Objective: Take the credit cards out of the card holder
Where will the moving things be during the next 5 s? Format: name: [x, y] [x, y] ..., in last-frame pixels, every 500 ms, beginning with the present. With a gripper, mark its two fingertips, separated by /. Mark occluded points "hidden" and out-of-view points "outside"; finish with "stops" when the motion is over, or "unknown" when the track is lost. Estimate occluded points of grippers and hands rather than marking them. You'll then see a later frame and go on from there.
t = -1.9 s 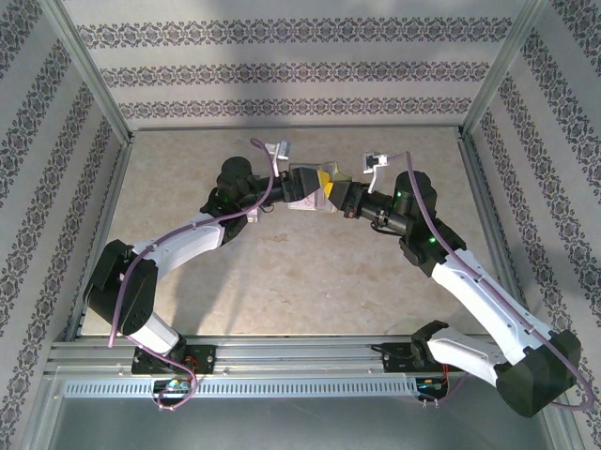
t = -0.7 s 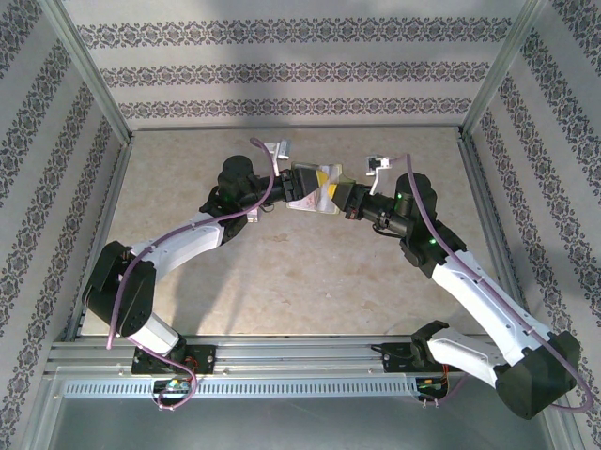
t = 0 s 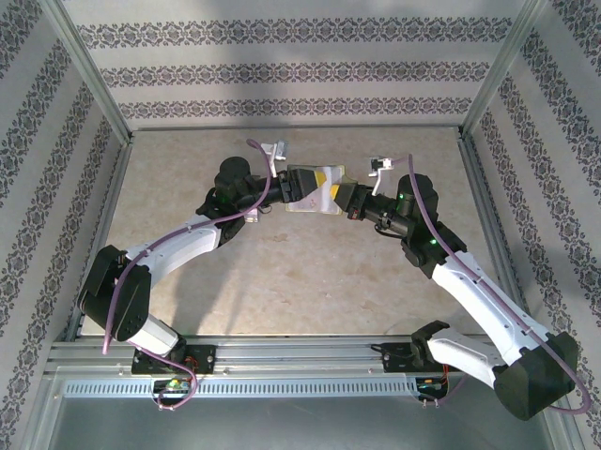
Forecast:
green card holder with clear sleeves: [316, 189] [316, 190] [318, 193] [319, 202] [319, 221] [322, 245] [321, 249] stops
pink patterned credit card: [302, 191] [302, 193] [302, 196] [305, 206] [305, 225] [310, 246] [308, 250] stops
robot's left gripper: [319, 179]/[326, 178] [316, 180]/[322, 180] [315, 182]/[319, 182] [314, 193]/[317, 192] [312, 209]/[313, 209] [317, 240]/[319, 240] [304, 240]/[318, 239] [272, 240]/[300, 241] [290, 253]/[300, 255] stops
robot's right gripper: [333, 188]/[334, 189] [335, 189]/[336, 189] [337, 191]/[338, 191] [339, 197]/[340, 197] [339, 206]/[348, 210] [357, 228]/[371, 234] [339, 239]/[349, 242] [322, 242]/[330, 245] [312, 244]/[320, 247] stops

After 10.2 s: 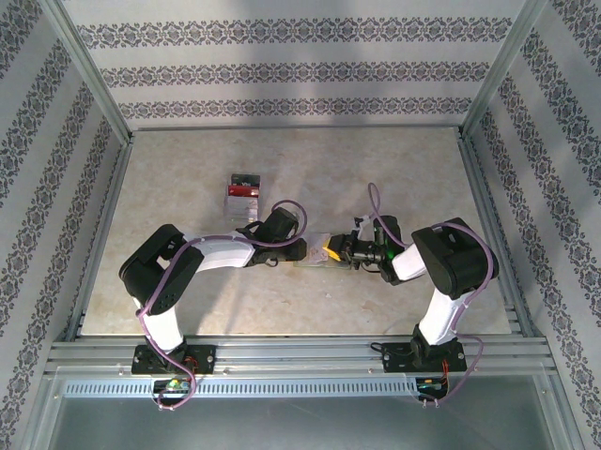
pink patterned credit card: [317, 248] [321, 248] [326, 248] [332, 249] [341, 241] [336, 230] [322, 223] [315, 231] [313, 231] [311, 224] [310, 208]
robot's left gripper: [297, 250]/[304, 250] [297, 250]/[303, 250] [298, 251]/[303, 251] [298, 251]/[303, 251] [292, 249]/[308, 249] [284, 210]/[309, 218] [276, 206]/[299, 216] [300, 202]/[304, 224] [303, 229]/[303, 229] [299, 229]/[299, 229] [299, 212]/[299, 212]
robot's right gripper: [324, 246]/[325, 247] [328, 246]/[328, 246] [332, 248]/[332, 248] [336, 249]/[336, 249] [345, 241]/[345, 241] [340, 230]/[340, 230] [326, 223]/[326, 223] [319, 230]/[319, 230] [317, 230]/[317, 230] [326, 222]/[334, 211] [315, 216]/[317, 212]

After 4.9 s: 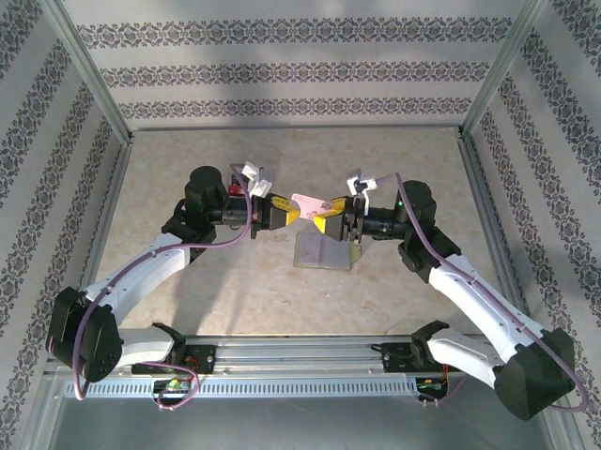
pink patterned credit card: [310, 208] [310, 207] [306, 220] [304, 222] [295, 222] [274, 219] [255, 204] [247, 193] [244, 201] stops
robot's left gripper: [299, 213]/[299, 213] [295, 189]/[297, 208] [300, 191]/[300, 208] [304, 210]/[302, 223] [303, 221]/[303, 221] [272, 218]/[272, 218] [254, 205]/[254, 205] [245, 192]/[245, 192] [241, 199]/[241, 199] [241, 197]/[241, 197] [245, 202]/[245, 202]
robot's right gripper: [315, 219]/[318, 211] [318, 215]/[318, 215] [314, 226]/[314, 226] [311, 227]/[311, 227] [311, 227]/[312, 226] [329, 224]/[340, 212] [357, 211]/[372, 205] [366, 208]/[387, 205] [371, 205]/[394, 203] stops

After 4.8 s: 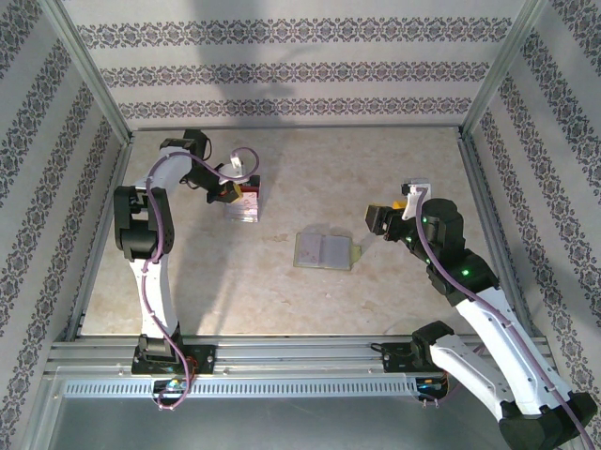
pink patterned credit card: [244, 200] [249, 203] [256, 208] stops
robot's left gripper: [242, 197]/[242, 197] [249, 202]/[249, 202] [259, 202]/[259, 209] [253, 194]/[256, 206] [239, 199]/[264, 214] [200, 215]/[232, 211] [200, 222]/[232, 215] [201, 222]/[232, 215] [209, 217]/[241, 212] [251, 225]/[282, 229] [274, 235]/[298, 241]
robot's right gripper: [371, 206]/[393, 205] [371, 208]/[393, 207] [370, 209]/[392, 208] [367, 217]/[384, 217] [327, 238]/[344, 236] [300, 250]/[317, 246] [299, 256]/[315, 251] [303, 253]/[309, 252] [311, 248]/[311, 248] [332, 254]/[338, 253] [346, 253]/[357, 253]

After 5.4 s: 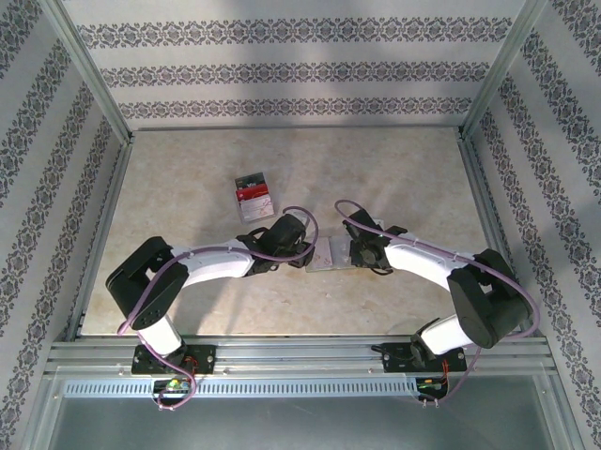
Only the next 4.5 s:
robot's left gripper: [295, 244]/[310, 250] [314, 242]/[322, 245] [341, 251]/[341, 252] [345, 253]/[354, 259] [347, 253]/[355, 258] [327, 237]/[336, 241] [313, 247]/[316, 248] stops
robot's right gripper: [360, 256]/[371, 257] [362, 244]/[372, 245] [377, 227]/[388, 230] [380, 225]/[392, 229] [380, 226]/[391, 230] [367, 233]/[377, 236] [330, 247]/[338, 250] stops

